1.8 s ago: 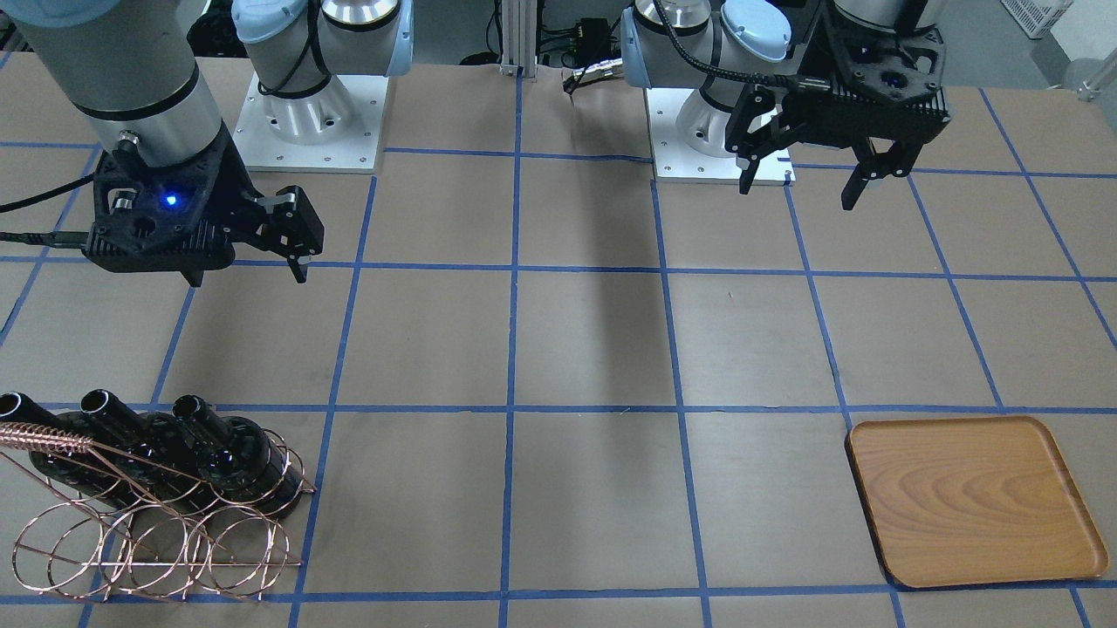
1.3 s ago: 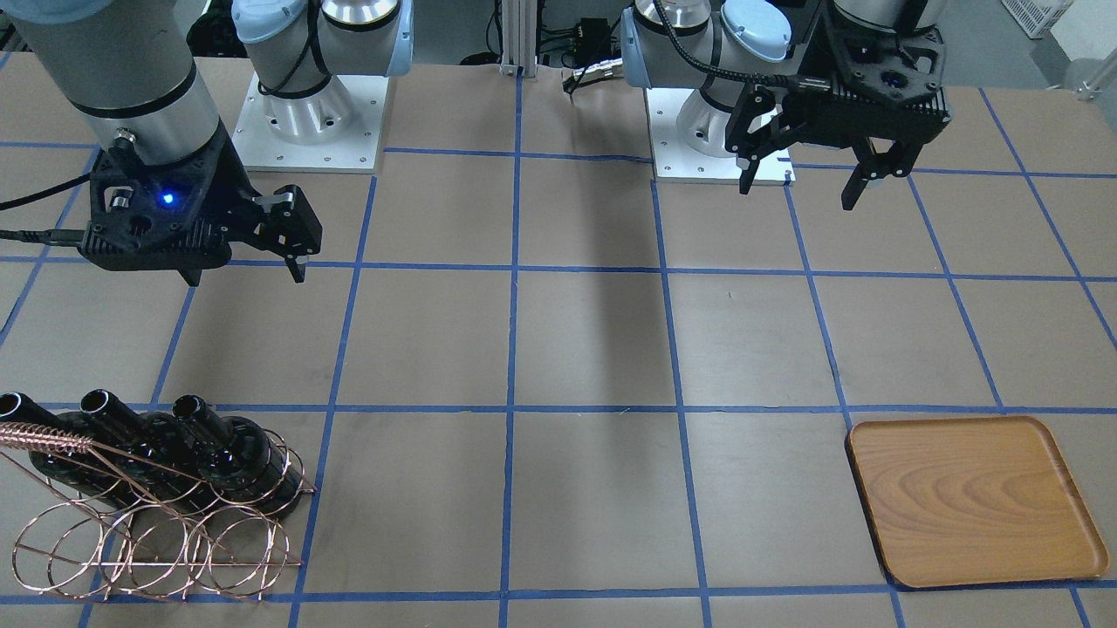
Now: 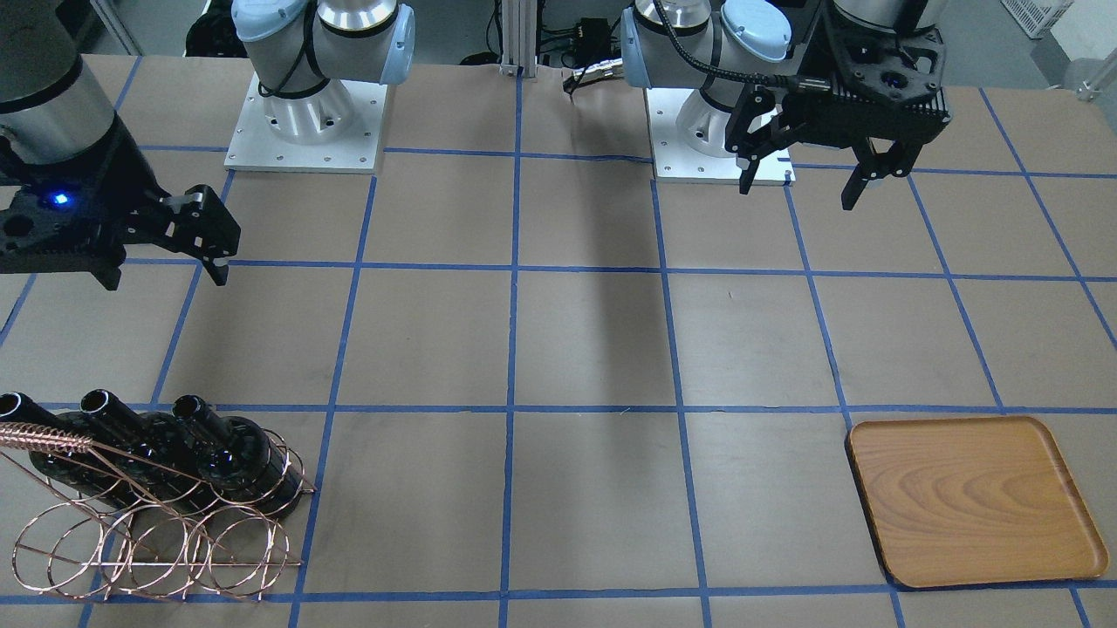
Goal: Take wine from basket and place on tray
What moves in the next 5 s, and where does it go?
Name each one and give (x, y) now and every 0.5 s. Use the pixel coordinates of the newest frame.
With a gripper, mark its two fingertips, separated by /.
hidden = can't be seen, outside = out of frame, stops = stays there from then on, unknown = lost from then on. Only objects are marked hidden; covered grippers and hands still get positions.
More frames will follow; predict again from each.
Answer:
dark wine bottle: (155, 452) (155, 452) (155, 452) (155, 452) (155, 452) (155, 452) (155, 452) (155, 452) (160, 419) (166, 371) (172, 324)
robot's right gripper: (196, 284)/(94, 290) (127, 334)/(17, 347) (137, 371)/(42, 385) (139, 404)/(51, 416) (138, 415)/(65, 425) (135, 419)/(81, 427) (132, 421)/(83, 428) (123, 424)/(88, 429) (118, 421)/(82, 426) (92, 368)/(52, 374) (112, 273)/(72, 277)

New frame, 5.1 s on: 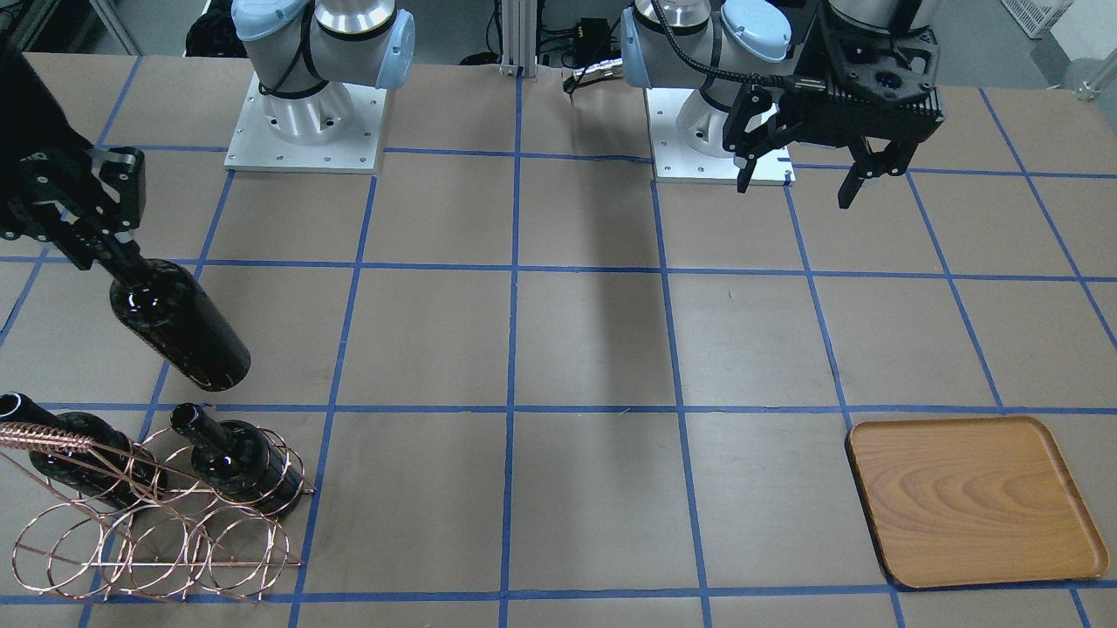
dark wine bottle: (173, 318) (280, 304) (415, 332) (504, 347) (538, 339) (557, 332) stops
robot's right gripper: (124, 266)/(84, 269) (279, 248)/(243, 249) (446, 291)/(415, 289) (534, 304)/(505, 301) (562, 298)/(535, 295) (569, 297)/(542, 294) (574, 295)/(545, 292) (589, 276)/(510, 268) (489, 297)/(400, 291) (372, 323)/(276, 320) (323, 309)/(224, 307)

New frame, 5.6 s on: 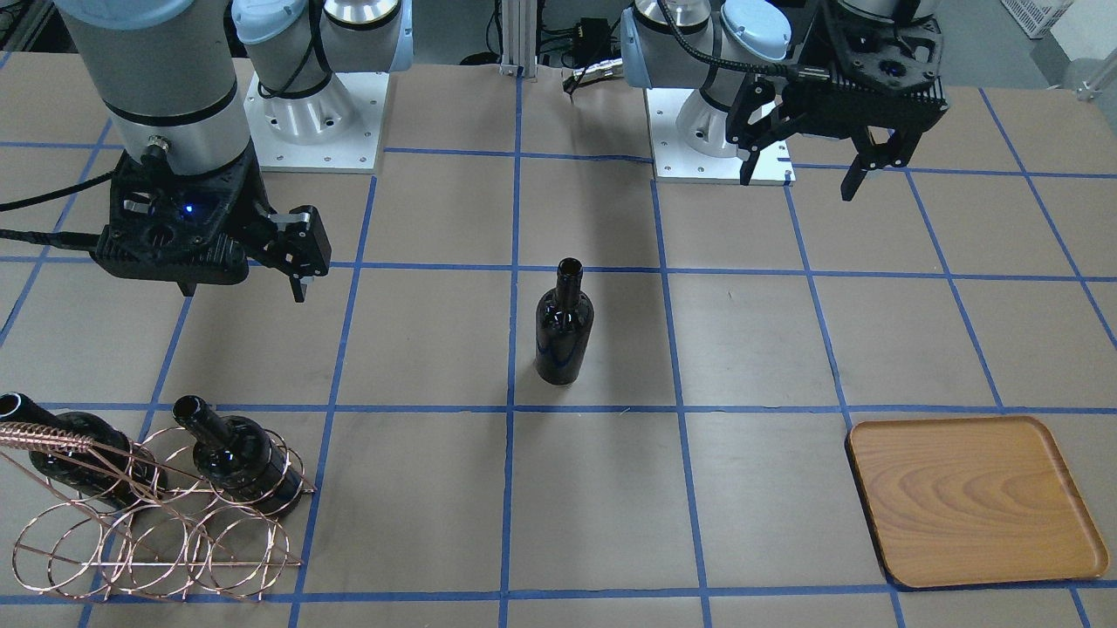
robot's right gripper: (295, 297)/(195, 291) (280, 292)/(180, 291) (275, 283)/(179, 282) (285, 282)/(190, 283) (283, 282)/(189, 283) (282, 283)/(187, 284) (284, 284)/(190, 285) (281, 286)/(187, 287) stops

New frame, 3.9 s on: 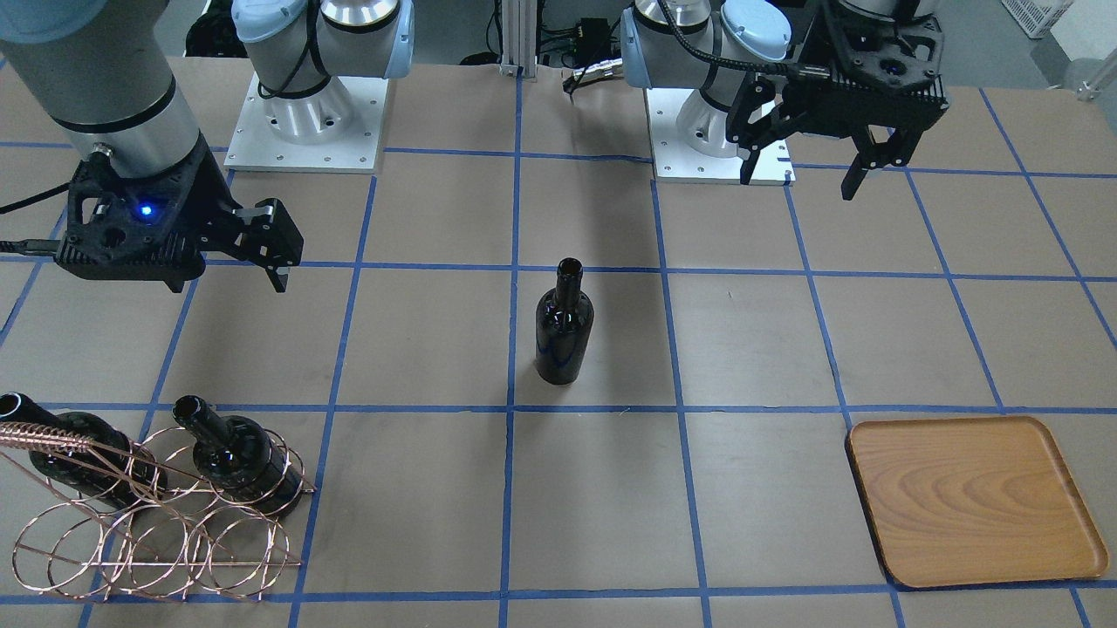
robot's left gripper: (844, 189)/(751, 175) (844, 189)/(751, 175) (843, 190)/(751, 175) (843, 191)/(750, 176) (840, 196)/(748, 182) (816, 206)/(727, 195) (711, 228)/(627, 220) (629, 254)/(553, 246) (619, 258)/(549, 250) (615, 261)/(551, 254) (607, 268)/(555, 262)

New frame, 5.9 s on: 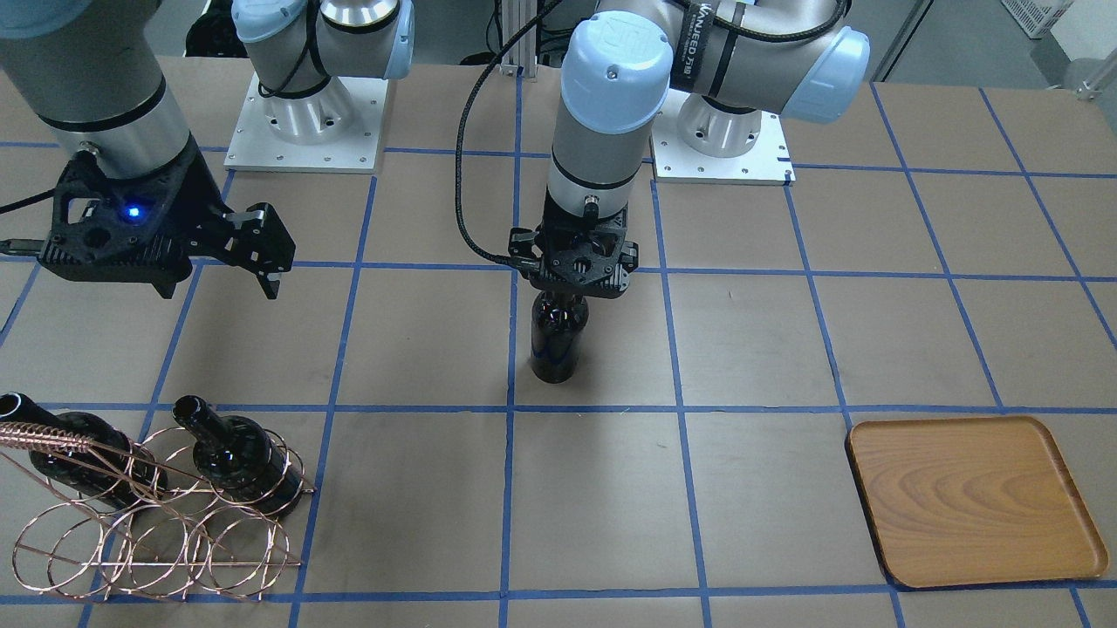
dark wine bottle: (558, 328) (568, 333) (614, 343) (743, 364) (871, 385) (977, 407) (999, 432) (1022, 458) stops
robot's left gripper: (594, 268)/(568, 265) (600, 271)/(575, 268) (648, 283)/(622, 280) (804, 309)/(774, 306) (983, 334)/(951, 330) (1083, 381)/(1052, 379) (1105, 411)/(1076, 410) (1102, 415)/(1074, 414) (1105, 410)/(1076, 409) outside/(1074, 401) outside/(1080, 342)

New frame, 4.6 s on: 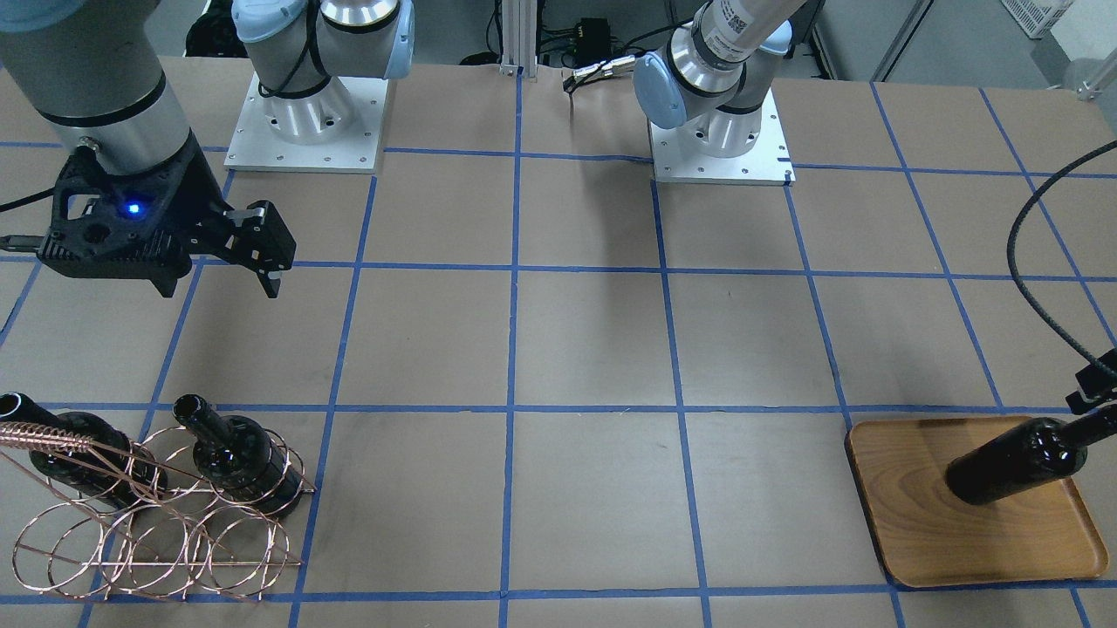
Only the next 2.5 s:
robot's left gripper: outside/(1083, 390) outside/(1055, 320) (964, 279)/(886, 278) (788, 230)/(714, 228) (763, 207)/(682, 203) (770, 204)/(681, 199)

